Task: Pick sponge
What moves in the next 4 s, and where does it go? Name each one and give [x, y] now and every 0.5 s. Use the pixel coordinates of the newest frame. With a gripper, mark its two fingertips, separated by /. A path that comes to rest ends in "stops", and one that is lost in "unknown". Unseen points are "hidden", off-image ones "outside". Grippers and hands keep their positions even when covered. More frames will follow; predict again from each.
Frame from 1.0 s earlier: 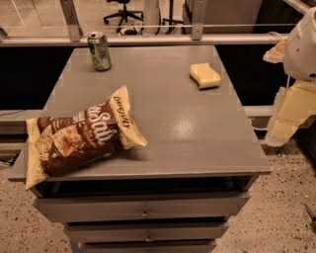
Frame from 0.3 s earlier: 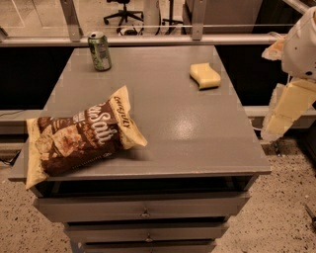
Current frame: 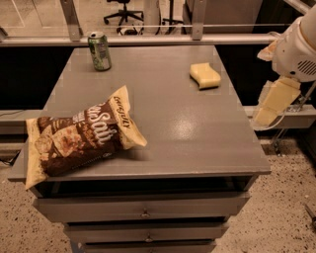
yellow sponge: [205, 76] [205, 76] [205, 76] [205, 76] [205, 76] [205, 75] [206, 73] [201, 75] [193, 70]
robot gripper: [257, 128]/[253, 120] [233, 111]/[235, 101] [212, 94]/[217, 85] [200, 90]/[208, 78] [192, 90]/[202, 76] [193, 87]/[204, 73] [199, 80]/[206, 70] [199, 81]/[203, 71] [192, 77]/[196, 66]

